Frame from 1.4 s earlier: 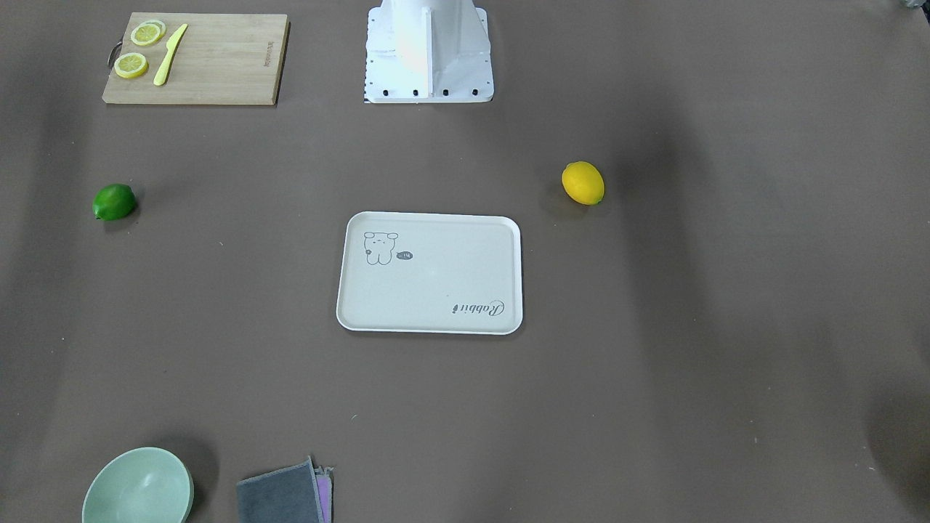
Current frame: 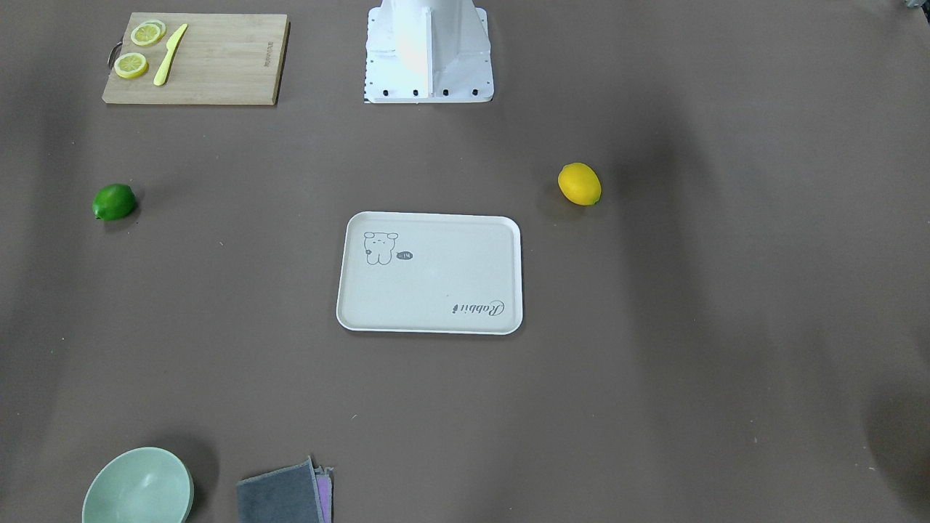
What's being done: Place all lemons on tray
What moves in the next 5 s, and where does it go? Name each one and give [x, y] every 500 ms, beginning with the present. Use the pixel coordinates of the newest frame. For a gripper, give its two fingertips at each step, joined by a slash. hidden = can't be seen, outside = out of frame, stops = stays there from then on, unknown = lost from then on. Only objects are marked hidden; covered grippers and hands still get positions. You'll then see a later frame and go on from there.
robot's left gripper: outside outside outside outside outside outside/[896, 202] [904, 202]/[863, 204] [864, 204]/[826, 208] [825, 205]/[787, 210] [808, 205]/[769, 209] [804, 207]/[764, 209]
robot's right gripper: outside outside outside outside outside outside [33, 208]/outside [103, 222]/[51, 217] [124, 216]/[72, 210] [131, 208]/[80, 201] [145, 203]/[98, 197]

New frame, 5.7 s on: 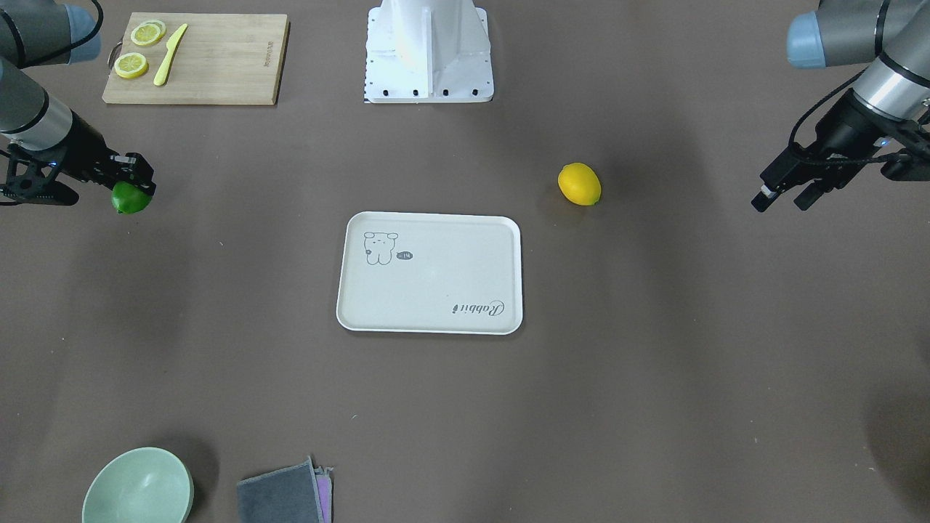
green lime: [131, 196] [179, 212] [230, 225] [284, 234] [324, 238] [349, 237] [370, 241] [387, 254] [397, 271] stops
yellow lemon: [580, 183] [580, 183] [580, 183] [580, 183] [581, 183] [585, 183] [571, 176] [542, 190] [501, 221] [497, 230] [494, 239]
robot's left gripper: [798, 207]/[758, 208] [749, 200]/[709, 204] [687, 179]/[649, 188] [630, 176]/[593, 187] [610, 179]/[573, 190] [603, 176]/[568, 186] [582, 172]/[555, 178] [551, 188]/[522, 193] [513, 214]/[482, 222] [501, 234]/[471, 242] [515, 240]/[473, 250]
robot's right gripper: [154, 193]/[125, 191] [198, 204]/[169, 206] [251, 220]/[221, 224] [306, 229]/[276, 234] [355, 237]/[325, 242] [372, 235]/[342, 240] [390, 238]/[360, 244] [410, 253]/[380, 258] [416, 270]/[386, 275] [428, 258]/[377, 269] [380, 267]/[327, 277]

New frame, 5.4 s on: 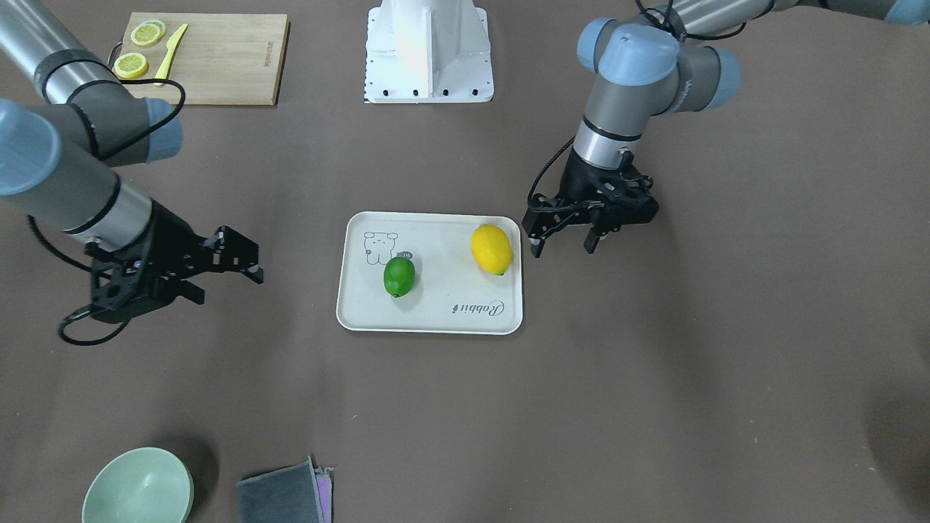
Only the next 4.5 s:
robot's left gripper: [583, 251]/[534, 255] [696, 251]/[645, 250] [823, 221]/[771, 218] outside outside outside outside outside stops
robot's right gripper: [266, 283]/[211, 301] [150, 286]/[95, 305] outside outside outside outside outside stops

